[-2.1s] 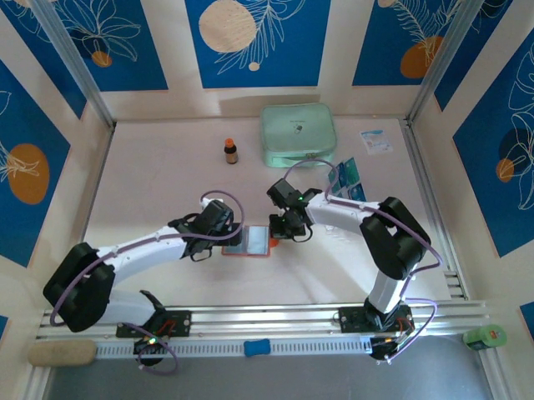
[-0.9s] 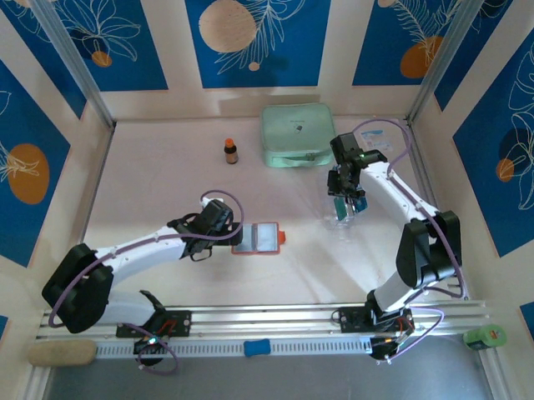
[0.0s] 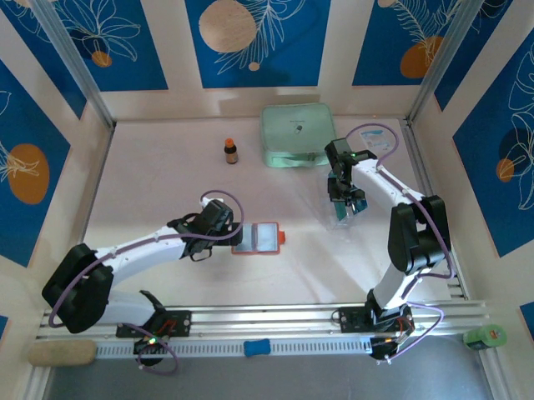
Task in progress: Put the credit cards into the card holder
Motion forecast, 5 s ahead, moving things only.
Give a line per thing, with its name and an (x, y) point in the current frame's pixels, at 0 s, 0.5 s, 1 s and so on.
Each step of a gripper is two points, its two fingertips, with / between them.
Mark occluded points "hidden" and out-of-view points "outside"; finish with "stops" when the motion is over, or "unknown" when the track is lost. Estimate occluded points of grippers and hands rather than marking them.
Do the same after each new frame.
green credit card: (340, 208) (340, 208) hidden hidden (264, 227) (260, 226) (258, 227) (257, 230) (257, 233) stops
robot's right gripper: (343, 199)/(348, 199) (342, 201)/(345, 201) (340, 199)/(340, 199) (311, 189)/(312, 189) (272, 220)/(272, 220) (266, 219)/(266, 219) (264, 221)/(264, 221) (264, 223)/(264, 223) (263, 227)/(263, 227) stops

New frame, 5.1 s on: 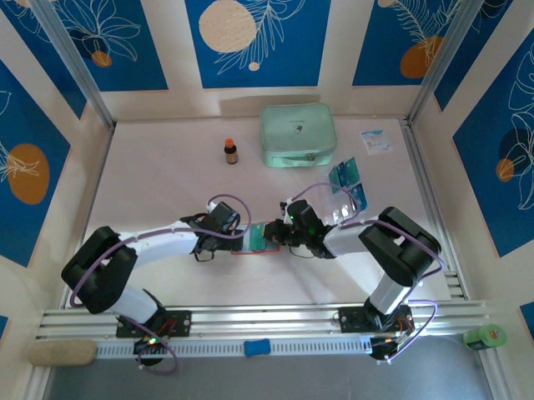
green credit card: (258, 237) (258, 238) (256, 238) (251, 239) (251, 239) (250, 239) (247, 239) (244, 240) (241, 240) stops
robot's left gripper: (206, 237)/(234, 239) (206, 237)/(234, 239) (205, 237)/(234, 239) (205, 237)/(234, 239) (200, 230)/(230, 230) (195, 236)/(224, 236) (196, 238)/(224, 238) (192, 236)/(221, 234) (189, 238)/(219, 236) (193, 240)/(222, 239) (193, 240)/(222, 239)
robot's right gripper: (265, 232)/(265, 232) (264, 233)/(265, 233) (262, 233)/(262, 233) (257, 233)/(259, 234) (260, 227)/(263, 227) (258, 234)/(259, 234) (247, 236)/(248, 236) (252, 231)/(252, 231) (254, 235)/(254, 235) (253, 239)/(253, 239) (250, 239)/(250, 239)

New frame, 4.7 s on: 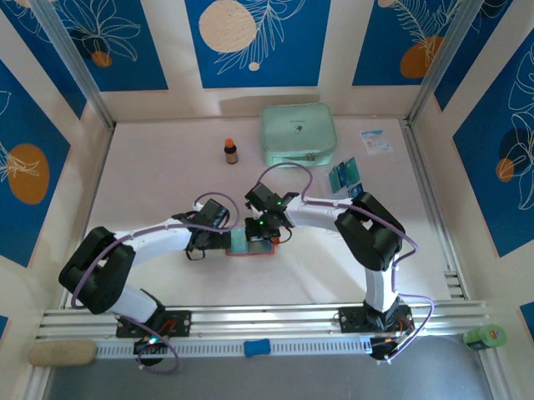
robot's left gripper: (193, 240)/(222, 239) (190, 239)/(220, 237) (187, 234)/(217, 231) (192, 229)/(221, 226) (204, 221)/(233, 219) (213, 220)/(239, 217) (218, 224)/(243, 221) (221, 230)/(246, 226) (223, 231)/(247, 227) (226, 230)/(249, 226) (232, 221)/(253, 216)
robot's right gripper: (251, 239)/(251, 239) (249, 240)/(250, 240) (248, 240)/(248, 240) (256, 222)/(257, 222) (279, 226)/(280, 226) (267, 240)/(267, 240) stops

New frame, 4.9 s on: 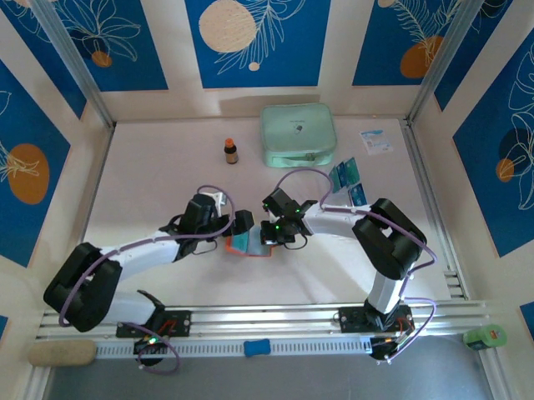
red card holder: (249, 240) (250, 240) (251, 240) (251, 240) (252, 239) (258, 239) stops
robot's left gripper: (230, 223)/(251, 219) (234, 222)/(253, 216) (234, 222)/(253, 215) (234, 221)/(253, 215) (235, 222)/(253, 215) (248, 222)/(266, 217) (258, 229)/(276, 224) (260, 232)/(279, 229) (254, 212)/(273, 209) (216, 218)/(241, 214) (211, 236)/(238, 234)
robot's right gripper: (265, 241)/(266, 241) (265, 241)/(266, 241) (269, 231)/(270, 231) (276, 230)/(283, 231) (280, 233)/(281, 233) (277, 231)/(277, 231) (289, 216)/(295, 217) (300, 214)/(305, 216) (285, 221)/(288, 222) (254, 216)/(255, 216) (261, 226)/(261, 226)

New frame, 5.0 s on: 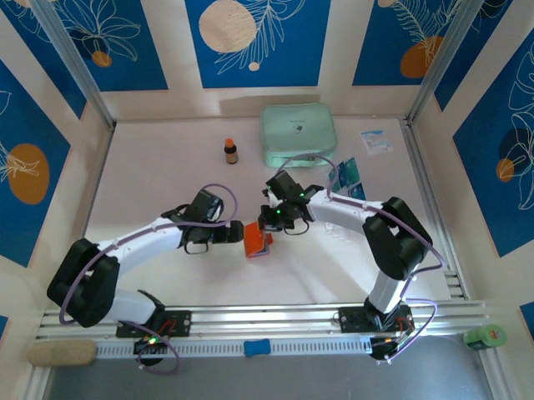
robot's left gripper: (211, 235)/(238, 234) (220, 238)/(247, 239) (226, 239)/(252, 241) stops
robot's right gripper: (262, 227)/(262, 227) (265, 233)/(265, 233) (265, 232)/(265, 232) (267, 231)/(268, 231) (274, 226)/(279, 226) (270, 233)/(275, 233) (271, 233)/(273, 233) (273, 232)/(274, 232) (274, 233)/(275, 233) (267, 233)/(267, 233) (265, 235)/(265, 235)

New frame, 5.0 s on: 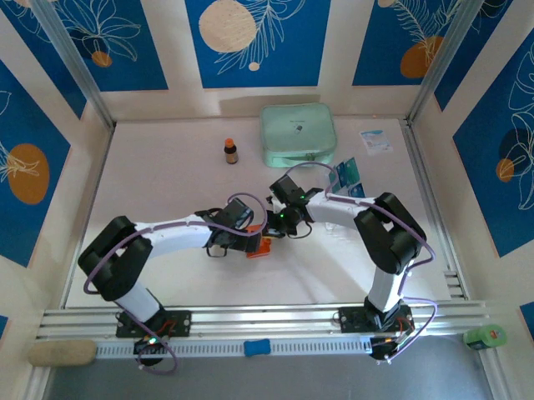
clear acrylic stand with cards: (343, 196) (343, 196) (343, 196) (343, 196) (343, 196) (343, 196) (342, 196) (329, 196) (307, 197) stops
robot's left gripper: (224, 237)/(252, 243) (224, 237)/(252, 243) (224, 237)/(252, 243) (222, 235)/(250, 241) (222, 217)/(251, 222) (219, 210)/(248, 216) (212, 205)/(242, 209) (208, 201)/(239, 205) (205, 200)/(236, 202) (166, 193)/(198, 190) (143, 196)/(174, 190)
robot's right gripper: (265, 235)/(265, 235) (265, 236)/(265, 236) (265, 238)/(265, 238) (264, 239)/(272, 240) (291, 203)/(303, 209) (390, 174)/(396, 186) (368, 190)/(369, 192) (343, 196)/(343, 198) (322, 199)/(323, 202) (362, 176)/(371, 190) (375, 187)/(396, 206)

